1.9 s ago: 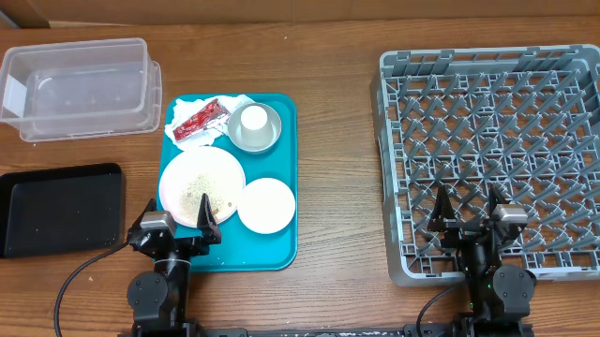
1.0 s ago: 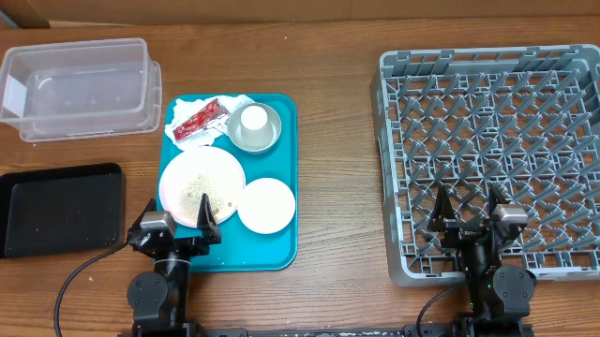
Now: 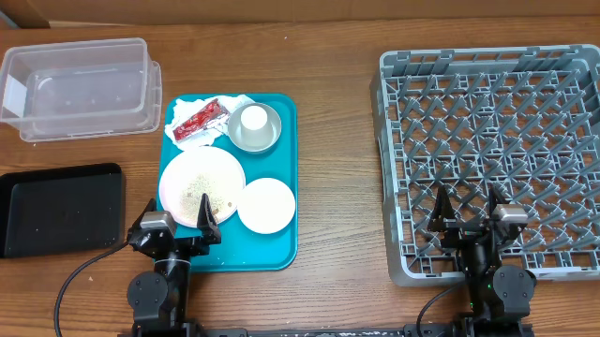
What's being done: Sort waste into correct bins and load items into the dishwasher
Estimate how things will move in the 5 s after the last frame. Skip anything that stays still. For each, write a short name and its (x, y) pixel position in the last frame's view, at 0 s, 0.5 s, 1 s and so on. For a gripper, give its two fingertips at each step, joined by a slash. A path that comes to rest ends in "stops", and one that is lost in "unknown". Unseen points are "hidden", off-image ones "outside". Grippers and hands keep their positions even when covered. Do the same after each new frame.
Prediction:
small white dish: (266, 205) (266, 205) (266, 205) (266, 205) (266, 205) (266, 205) (266, 205) (266, 210) (267, 222) (267, 232) (267, 232)
robot's left gripper: (157, 200)/(205, 195) (157, 200)/(205, 195) (203, 201)/(235, 204) (230, 202)/(248, 219) (206, 212)/(240, 200) (190, 188)/(233, 168) (214, 174)/(256, 158) (216, 180)/(257, 167) (221, 206)/(263, 194) (221, 181)/(262, 167) (231, 183)/(264, 177)

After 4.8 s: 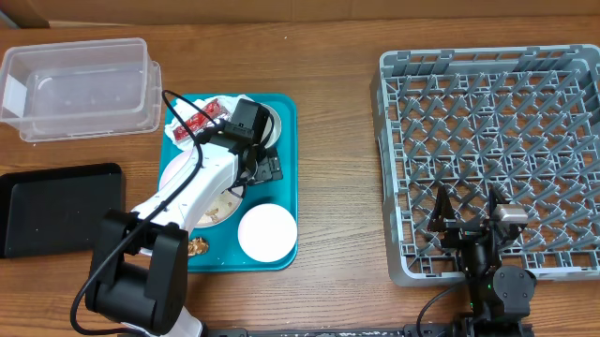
large white plate: (202, 186) (202, 186) (201, 188) (199, 192) (198, 196) (192, 180) (172, 165) (117, 161) (100, 166) (82, 170) (75, 173)
rice leftovers: (207, 195) (207, 195) (207, 197) (206, 202) (207, 209) (203, 194) (187, 179) (127, 177) (106, 187) (86, 198) (78, 203)
robot's left gripper: (228, 181)/(270, 171) (232, 191)/(261, 186) (237, 195)/(255, 192) (242, 195)/(244, 195) (240, 193)/(241, 193) (239, 165)/(239, 165) (211, 146)/(211, 146) (146, 129)/(146, 129) (102, 131)/(102, 131) (86, 132)/(86, 131) (81, 138)/(81, 138)

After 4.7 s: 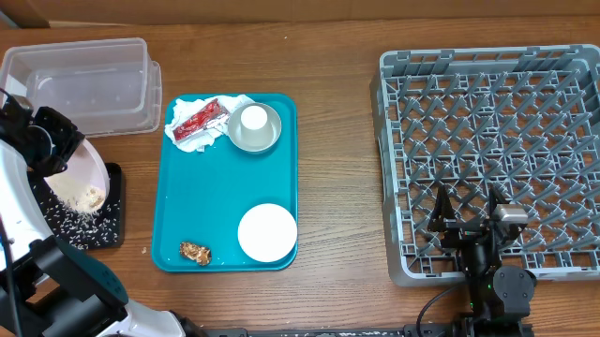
large white plate: (75, 172) (76, 174) (76, 175) (77, 176) (78, 176) (81, 171) (77, 167) (56, 166) (54, 161) (54, 159) (66, 165)
rice leftovers: (78, 202) (79, 204) (79, 205) (80, 206) (81, 207) (83, 207) (82, 208) (82, 211) stops
robot's left gripper: (82, 135)/(82, 135) (81, 138)/(81, 138) (82, 139)/(82, 139) (82, 140)/(82, 140) (84, 142)/(84, 142) (84, 132)/(84, 132) (71, 134)/(71, 134) (44, 139)/(44, 139) (42, 137)/(42, 136) (43, 137)/(43, 137) (49, 136)/(49, 135)

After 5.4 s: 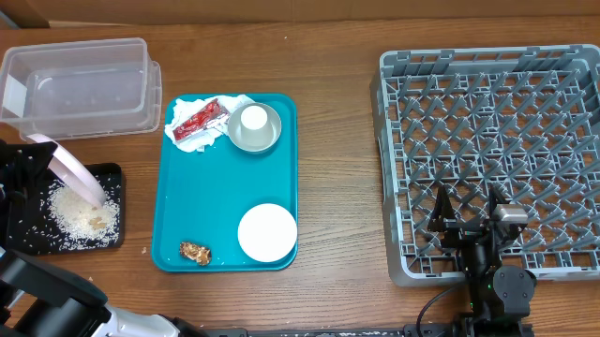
large white plate: (67, 170) (77, 167) (87, 164) (152, 158) (181, 171) (197, 176) (209, 183) stops
robot's left gripper: (54, 144)/(54, 144) (56, 142)/(56, 142) (71, 139)/(71, 139) (162, 137)/(162, 137) (216, 149)/(216, 149) (236, 157)/(236, 157) (238, 163)/(243, 162) (215, 173)/(259, 160) (163, 203)/(212, 177) (169, 252)/(205, 215) (172, 262)/(197, 230)

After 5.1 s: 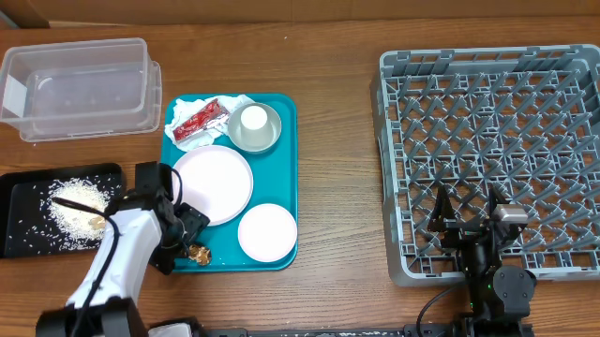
brown food scrap: (195, 253) (195, 253) (194, 247) hidden hidden hidden hidden (81, 213) (81, 213) hidden hidden
robot's left gripper: (174, 261)/(198, 230) (186, 256)/(206, 232) (191, 256)/(202, 243) (183, 229)/(192, 219) (107, 188)/(114, 176) (67, 217)/(73, 191) (84, 185)/(97, 154) (188, 98)/(229, 84) (176, 114)/(216, 100) (170, 111)/(212, 106) (172, 106)/(208, 111)

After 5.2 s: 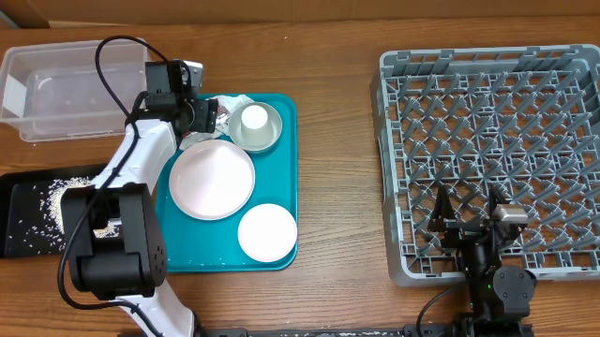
crumpled white napkin: (205, 122) (205, 122) (205, 122) (207, 120) (208, 104) (177, 59) (111, 42) (88, 80) (92, 91) stops
red wrapper: (200, 121) (200, 120) (200, 118) (201, 118) (197, 103) (169, 60) (100, 45) (86, 83) (105, 103) stops
robot's left gripper: (174, 103)/(211, 110) (184, 110)/(217, 118) (189, 112)/(218, 120) (201, 120)/(216, 124) (205, 109)/(206, 109) (183, 59)/(183, 59) (93, 46)/(93, 46) (48, 91)/(86, 68) (12, 67)/(45, 29) (56, 158)/(84, 110) (39, 193)/(54, 140)

